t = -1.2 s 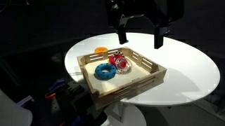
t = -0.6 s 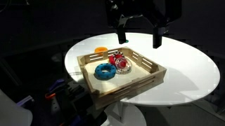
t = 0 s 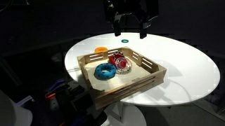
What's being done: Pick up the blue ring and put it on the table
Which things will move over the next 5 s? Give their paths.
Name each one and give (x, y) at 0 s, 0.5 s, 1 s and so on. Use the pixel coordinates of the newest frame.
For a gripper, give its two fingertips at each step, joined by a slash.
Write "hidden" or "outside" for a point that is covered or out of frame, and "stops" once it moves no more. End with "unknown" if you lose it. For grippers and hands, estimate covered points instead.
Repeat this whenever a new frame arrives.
blue ring with dark dots: (105, 71) (105, 71) (105, 71) (105, 71) (105, 71) (105, 71) (107, 68) (109, 62) (111, 52) (112, 48) (112, 48)
black robot gripper: (118, 36)/(142, 38) (113, 43)/(134, 47) (108, 51)/(127, 56) (105, 58)/(120, 65) (105, 63)/(120, 71) (107, 69)/(119, 77) (108, 69)/(117, 77) (112, 64)/(117, 69) (114, 53)/(119, 57) (115, 49)/(120, 53) (115, 48)/(120, 53)

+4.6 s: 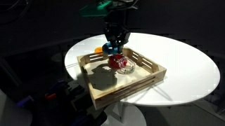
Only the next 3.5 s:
blue ring with dark dots: (112, 48) (112, 48) (112, 43) (106, 40) (104, 47) stops
black robot gripper: (115, 49)/(120, 53) (115, 48)/(120, 53) (115, 43)/(120, 47) (109, 41)/(113, 44) (104, 42)/(112, 44) (105, 35)/(118, 37) (107, 20)/(123, 22) (108, 10)/(127, 12)

